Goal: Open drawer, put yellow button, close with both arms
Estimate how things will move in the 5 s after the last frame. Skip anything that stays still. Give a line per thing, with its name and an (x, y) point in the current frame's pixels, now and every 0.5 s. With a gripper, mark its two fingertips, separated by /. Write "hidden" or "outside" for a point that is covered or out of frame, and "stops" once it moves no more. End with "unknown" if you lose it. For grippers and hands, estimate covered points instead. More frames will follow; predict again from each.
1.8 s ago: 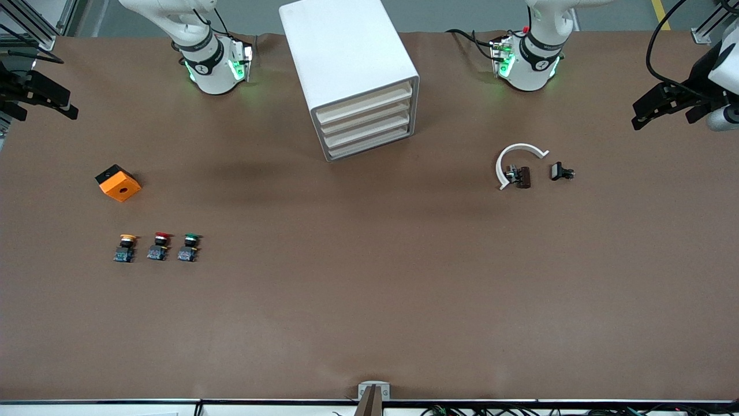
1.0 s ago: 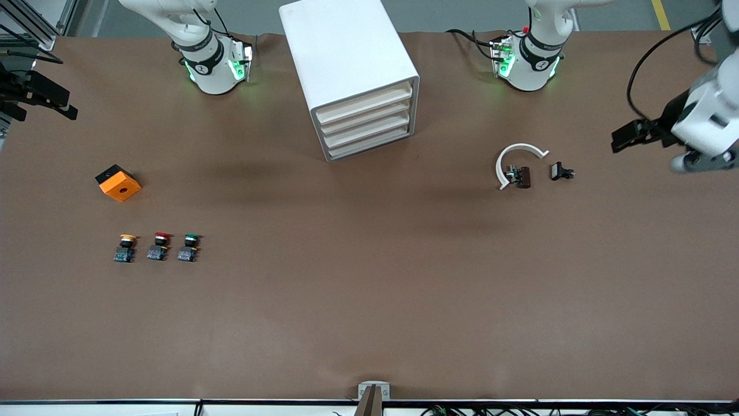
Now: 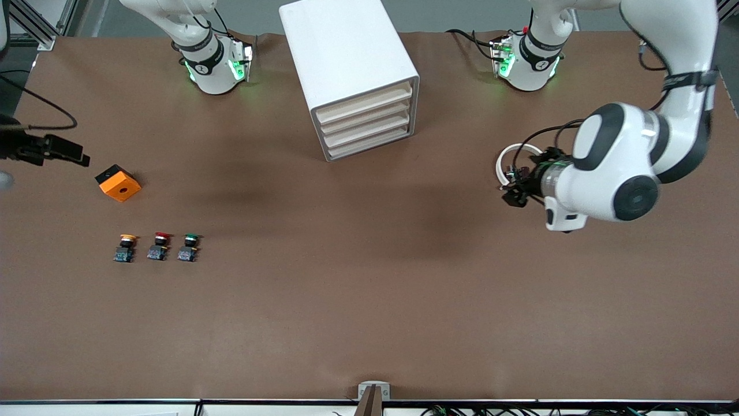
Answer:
yellow push button: (126, 247) (126, 247) (126, 247) (126, 247) (126, 247) (126, 247) (126, 247) (129, 236) (180, 205) (254, 163) (322, 130)
white drawer: (353, 65) (353, 65) (353, 65) (353, 65) (356, 73) (361, 87) (366, 101) (372, 120) (374, 126) stops
robot's left gripper: (503, 188)/(528, 160) (456, 189)/(462, 157) (404, 153)/(406, 125) (382, 132)/(380, 109) (376, 118)/(373, 100) (368, 102)/(367, 97) (381, 125)/(380, 123) (392, 152)/(391, 147) (410, 186)/(409, 160) (465, 231)/(468, 197) (503, 234)/(522, 202)
robot's right gripper: (44, 163)/(86, 164) (33, 195)/(70, 201) (63, 224)/(96, 231) (91, 246)/(121, 251) (101, 252)/(130, 257) (108, 252)/(136, 256) (121, 249)/(133, 251) (119, 242)/(132, 245) (148, 213)/(161, 219) (234, 168)/(248, 177) (318, 127)/(331, 136)

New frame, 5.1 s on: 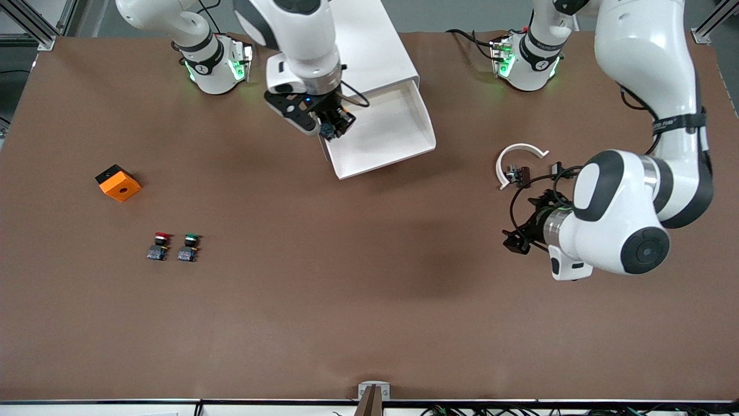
yellow push button: (334, 125) (367, 130) (377, 131) (385, 132) (389, 133) (389, 134) (386, 126) (380, 109) hidden hidden hidden
white drawer: (374, 126) (374, 126) (374, 126) (374, 126) (374, 126) (374, 126) (371, 119) (366, 101) (361, 86) (358, 77) (354, 68)
robot's left gripper: (507, 232)/(531, 203) (519, 228)/(554, 212) (474, 206)/(507, 196) (443, 187)/(475, 175) (437, 182)/(469, 171) (410, 179)/(440, 168) (390, 166)/(420, 155) (375, 152)/(404, 141) (362, 136)/(390, 125) (356, 129)/(385, 119) (355, 126)/(384, 118)
robot's right gripper: (327, 124)/(340, 133) (360, 129)/(372, 139) (376, 132)/(388, 142) (382, 125)/(394, 135) (374, 120)/(400, 141) (327, 129)/(361, 149) (203, 146)/(246, 157) (86, 164)/(132, 163) (57, 162)/(102, 161) stops

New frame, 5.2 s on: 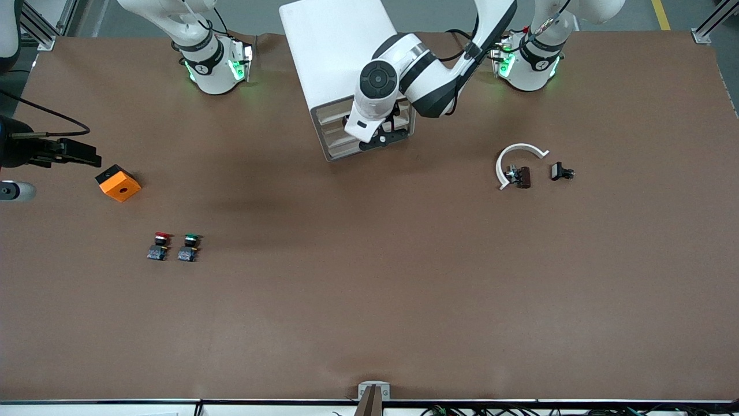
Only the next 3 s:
robot's left gripper: (354, 127)/(384, 118) (379, 174)/(409, 161) (466, 228)/(496, 208) (558, 220)/(593, 203) (599, 152)/(646, 145) (612, 105)/(661, 101) (614, 114)/(662, 110)
robot's right gripper: (52, 162)/(98, 161) (28, 150)/(77, 151) (16, 128)/(67, 129) (18, 126)/(69, 127) (25, 113)/(74, 114) stops

